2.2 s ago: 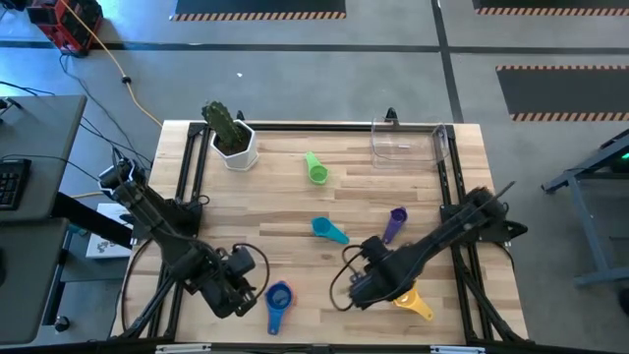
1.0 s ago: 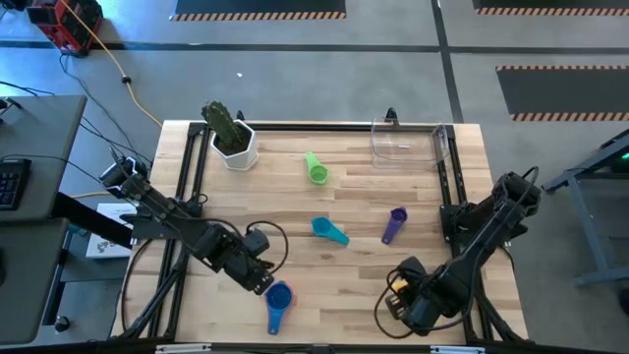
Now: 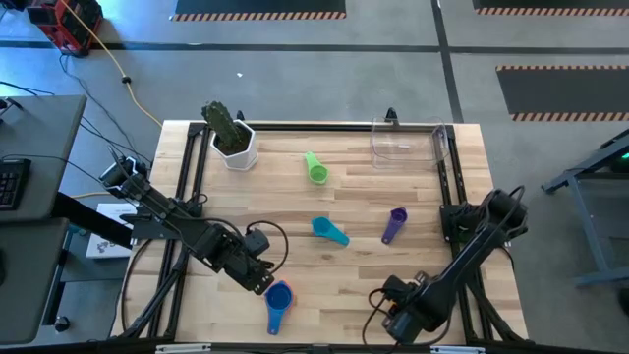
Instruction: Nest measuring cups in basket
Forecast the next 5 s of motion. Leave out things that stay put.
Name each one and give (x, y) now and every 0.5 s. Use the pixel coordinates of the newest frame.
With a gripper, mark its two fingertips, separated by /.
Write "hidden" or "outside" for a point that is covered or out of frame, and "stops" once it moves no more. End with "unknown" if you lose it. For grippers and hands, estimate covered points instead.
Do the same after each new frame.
yellow measuring cup: hidden (412, 300) (404, 296) (382, 288) (355, 279) (338, 276) (329, 276) stops
robot's left gripper: (259, 265)/(263, 269) (259, 265)/(262, 269) (259, 267)/(262, 270) (258, 268)/(261, 272) (261, 263)/(264, 267) (251, 255)/(254, 259) (247, 250)/(249, 254) (247, 249)/(249, 253) (247, 249)/(249, 253) (247, 248)/(250, 252) (265, 245)/(269, 248)
robot's right gripper: (397, 309)/(404, 300) (398, 309)/(404, 301) (397, 301)/(397, 300) (372, 291)/(372, 290) (334, 271)/(334, 271) (313, 263)/(313, 263) (319, 274)/(319, 274) (319, 277)/(320, 276) (319, 284)/(323, 279) (319, 280)/(322, 274) (325, 255)/(329, 250)

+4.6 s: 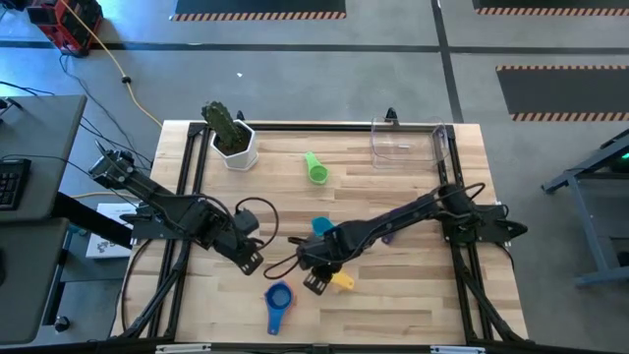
robot's left gripper: (249, 247)/(252, 250) (269, 242)/(272, 245) (295, 234)/(298, 237) (310, 235)/(313, 239) (316, 256)/(318, 260) (319, 255)/(321, 258) (319, 251)/(323, 257) (317, 254)/(322, 261) (316, 257)/(320, 263) (315, 256)/(318, 260) (315, 259)/(315, 259)
robot's right gripper: (319, 276)/(323, 271) (326, 251)/(330, 246) (331, 236)/(335, 231) (334, 233)/(339, 227) (337, 229)/(342, 224) stops

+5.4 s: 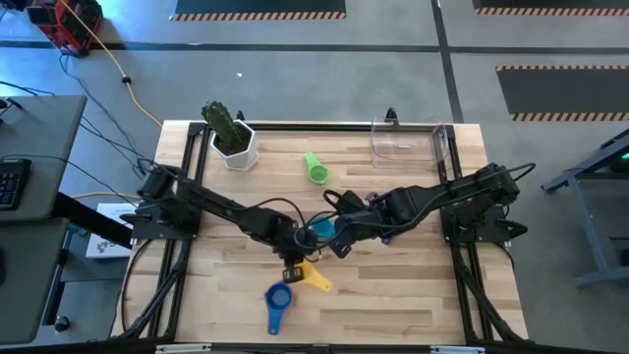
yellow measuring cup: (309, 274) (284, 291) (266, 304) (272, 306) (274, 306) stops
robot's left gripper: (301, 261)/(301, 261) (286, 270)/(285, 271) (283, 282)/(282, 283) (283, 287)/(283, 287) (286, 286)/(286, 286) (287, 288)/(286, 288) (287, 288)/(287, 288) (289, 285)/(285, 288) (282, 274)/(278, 278) (261, 258)/(259, 264) (254, 257)/(254, 263)
robot's right gripper: (337, 227)/(342, 222) (330, 224)/(335, 220) (330, 223)/(336, 220) (328, 227)/(334, 225) (327, 227)/(334, 224) (327, 227)/(334, 225) (328, 227)/(334, 224) (328, 227)/(334, 224) (329, 227)/(335, 224) (329, 226)/(335, 223) (328, 206)/(334, 203)

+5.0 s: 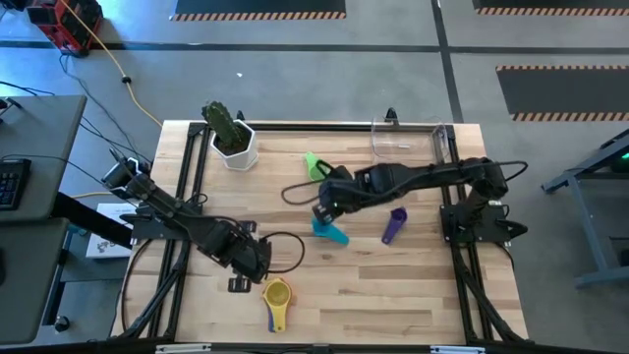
green measuring cup: (316, 169) (316, 169) (316, 169) (316, 169) (316, 169) (314, 178) (312, 186) (300, 197) (280, 219) (272, 260) (270, 294)
robot's left gripper: (254, 257)/(254, 263) (237, 250)/(238, 256) (235, 236)/(238, 241) (230, 222)/(233, 226) (230, 218)/(233, 223) (231, 218)/(233, 223) (230, 218)/(233, 223) (229, 221)/(231, 227) (227, 226)/(230, 230) (224, 232)/(227, 235) (225, 230)/(229, 234)
robot's right gripper: (328, 206)/(334, 203) (330, 178)/(338, 174) (329, 164)/(338, 162) (320, 170)/(329, 168) (321, 179)/(330, 178) (324, 179)/(329, 178) (326, 181)/(326, 181) (317, 193)/(317, 193) (295, 207)/(295, 207) (279, 241)/(279, 241) (269, 272)/(269, 272)

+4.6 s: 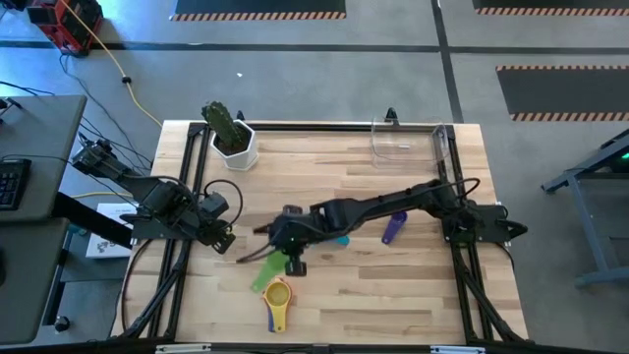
green measuring cup: (271, 268) (269, 301) (273, 303) (277, 305) (276, 306) (274, 306) stops
robot's left gripper: (224, 232)/(227, 235) (225, 230)/(229, 233) (225, 230)/(229, 233) (225, 230)/(229, 233) (225, 230)/(229, 233) (231, 244)/(234, 248) (238, 277)/(240, 282) (250, 298)/(251, 304) (252, 305)/(254, 311) (260, 306)/(262, 311) (264, 305)/(266, 311)
robot's right gripper: (277, 248)/(277, 248) (268, 277)/(268, 277) (272, 287)/(272, 287) (275, 285)/(275, 285) (277, 287)/(275, 283) (277, 290)/(276, 285) (285, 308)/(286, 303) (290, 315)/(293, 311) (291, 315)/(295, 313) (288, 309)/(291, 307) (285, 308)/(288, 306)

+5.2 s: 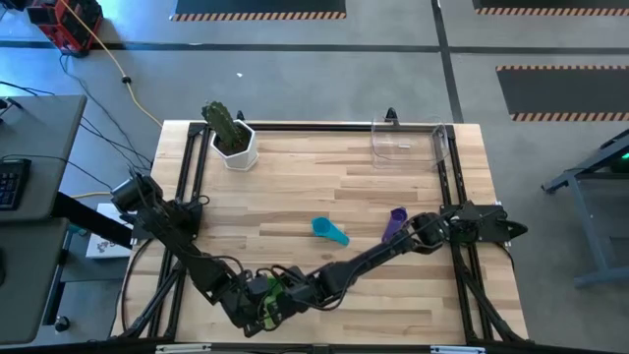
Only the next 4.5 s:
teal measuring cup: (328, 230) (328, 230) (328, 230) (328, 230) (328, 230) (328, 230) (328, 230) (328, 229) (323, 238) (308, 262)
robot's left gripper: (266, 307)/(267, 312) (265, 308)/(266, 313) (248, 301)/(249, 307) (235, 274)/(236, 280) (229, 256)/(230, 262) (227, 243)/(227, 248) (226, 241)/(227, 246) (227, 239)/(228, 245) (224, 238)/(224, 244) (217, 232)/(217, 238)
robot's right gripper: (281, 308)/(285, 306) (288, 308)/(292, 306) (296, 302)/(301, 300) (308, 279)/(313, 277) (306, 255)/(310, 252) (314, 241)/(317, 238) (312, 234)/(318, 227) (312, 232)/(316, 229) (313, 234)/(314, 234) (293, 249)/(293, 249)

